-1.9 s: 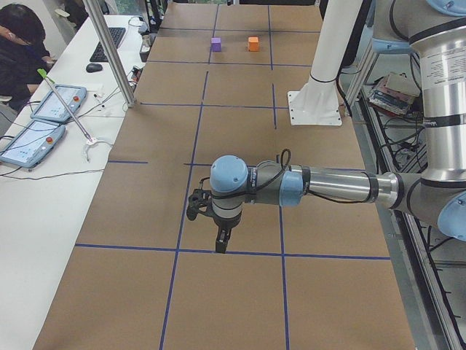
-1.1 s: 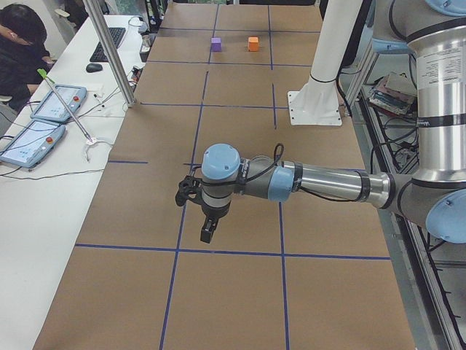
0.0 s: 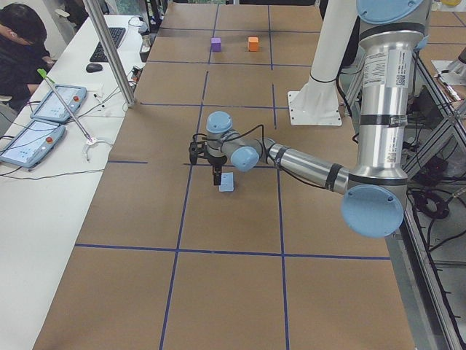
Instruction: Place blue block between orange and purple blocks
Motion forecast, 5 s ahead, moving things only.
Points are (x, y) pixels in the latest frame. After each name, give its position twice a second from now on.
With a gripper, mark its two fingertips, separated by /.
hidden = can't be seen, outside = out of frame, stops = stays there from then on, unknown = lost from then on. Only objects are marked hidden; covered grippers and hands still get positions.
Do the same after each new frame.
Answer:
light blue block: (226, 182) (226, 182) (226, 180) (224, 154) (221, 128) (219, 103) (225, 103) (230, 103) stops
robot's left gripper: (216, 185)/(216, 167) (224, 186)/(223, 169) (227, 192)/(226, 177) (226, 183)/(226, 174) (213, 139)/(214, 131) (221, 108)/(221, 102) (231, 106)/(231, 99) (224, 104)/(224, 93) (205, 119)/(209, 106) (189, 164)/(197, 148) (196, 202)/(205, 182)
robot's right gripper: (229, 8)/(225, 3) (229, 8)/(225, 3) (229, 8)/(226, 3) (229, 8)/(226, 3) (229, 8)/(226, 3) (229, 8)/(226, 3) (229, 9)/(226, 3) (229, 8)/(226, 3) (225, 9)/(222, 4) (217, 22)/(216, 17) (221, 55)/(220, 47)

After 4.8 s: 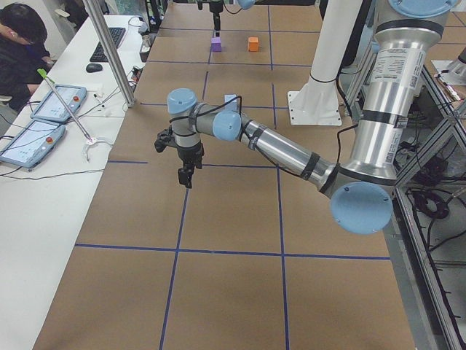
light blue block: (231, 103) (231, 103) (231, 103) (231, 103) (231, 103) (229, 89) (226, 65) (224, 43) (233, 36) (233, 40) (234, 44)
robot's left gripper: (190, 188)/(199, 170) (203, 210)/(211, 188) (203, 208)/(210, 185) stops
robot's right gripper: (218, 40)/(217, 33) (223, 77)/(223, 68) (226, 97)/(227, 86) (228, 105)/(228, 94) (229, 109)/(229, 98) (224, 98)/(224, 93) (219, 69)/(219, 64) (224, 47)/(224, 43) (234, 42)/(233, 38) (233, 48)/(233, 44) (233, 50)/(233, 45)

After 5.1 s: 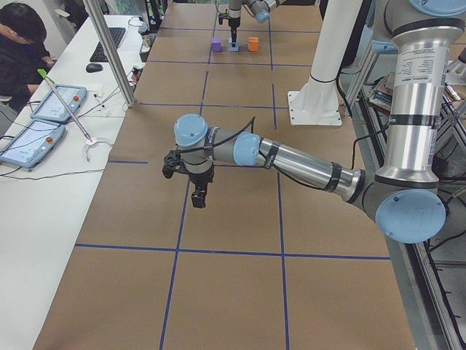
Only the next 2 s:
robot's left gripper: (203, 206)/(209, 183) (203, 206)/(210, 183) (207, 214)/(214, 191) (221, 233)/(226, 208) (224, 239)/(228, 214)
robot's right gripper: (233, 50)/(233, 44) (230, 35)/(229, 28) (232, 10)/(230, 4) (235, 6)/(233, 1) (235, 7)/(233, 1)

